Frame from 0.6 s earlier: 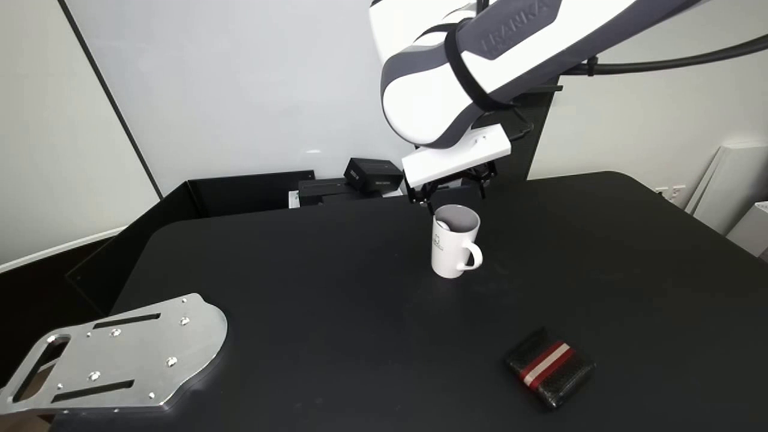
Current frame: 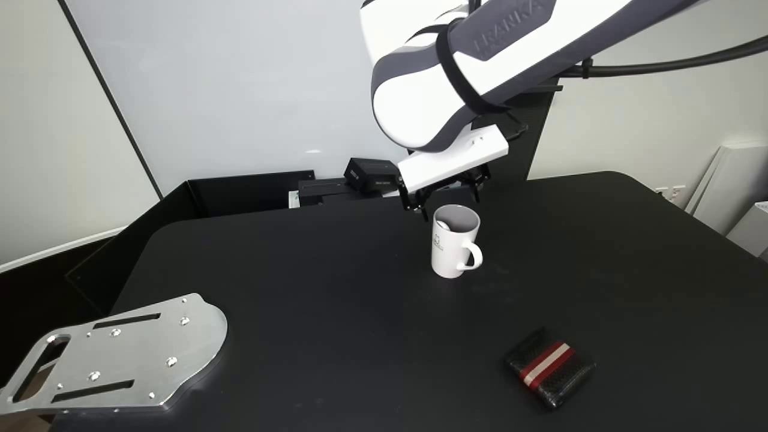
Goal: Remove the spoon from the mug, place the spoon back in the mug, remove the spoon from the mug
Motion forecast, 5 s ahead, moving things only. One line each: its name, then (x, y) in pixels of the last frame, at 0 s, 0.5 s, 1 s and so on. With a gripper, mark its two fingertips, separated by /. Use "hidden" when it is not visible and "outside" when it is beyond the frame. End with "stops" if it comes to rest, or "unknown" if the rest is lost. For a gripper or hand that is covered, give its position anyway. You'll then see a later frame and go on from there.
white plastic spoon: (446, 242) (446, 242) (448, 242) (453, 241) (459, 240) (463, 238) (468, 220) (479, 178) (491, 136) (531, 109) (559, 112)
gripper: (473, 200)/(428, 217) (476, 201)/(432, 221) (480, 201)/(438, 223) (478, 206)/(447, 223) (470, 214)/(460, 220) (474, 217)/(473, 217) (475, 203)/(474, 203) (475, 164)/(474, 164) (496, 113)/(495, 113) (552, 74)/(551, 75) (591, 83)/(590, 83)

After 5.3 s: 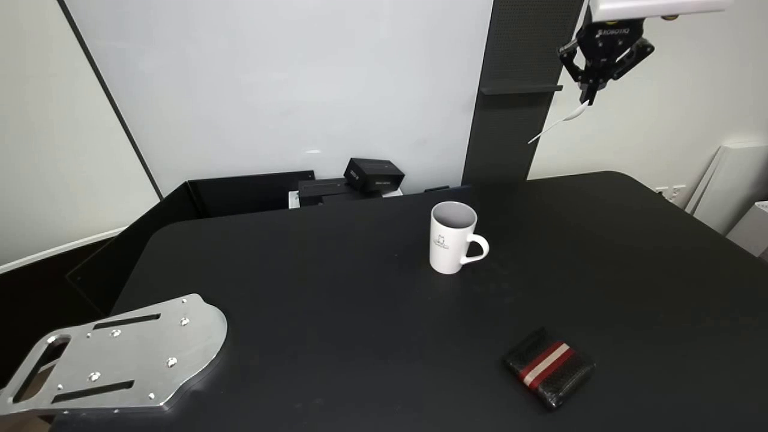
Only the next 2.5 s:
white plastic spoon: (559, 121) (559, 159) (572, 187) (583, 218) (593, 241) (593, 241)
gripper: (585, 102)/(584, 102) (585, 149)/(584, 149) (598, 179)/(597, 179) (607, 214)/(606, 214) (627, 228)/(605, 223) (656, 199)/(601, 191)

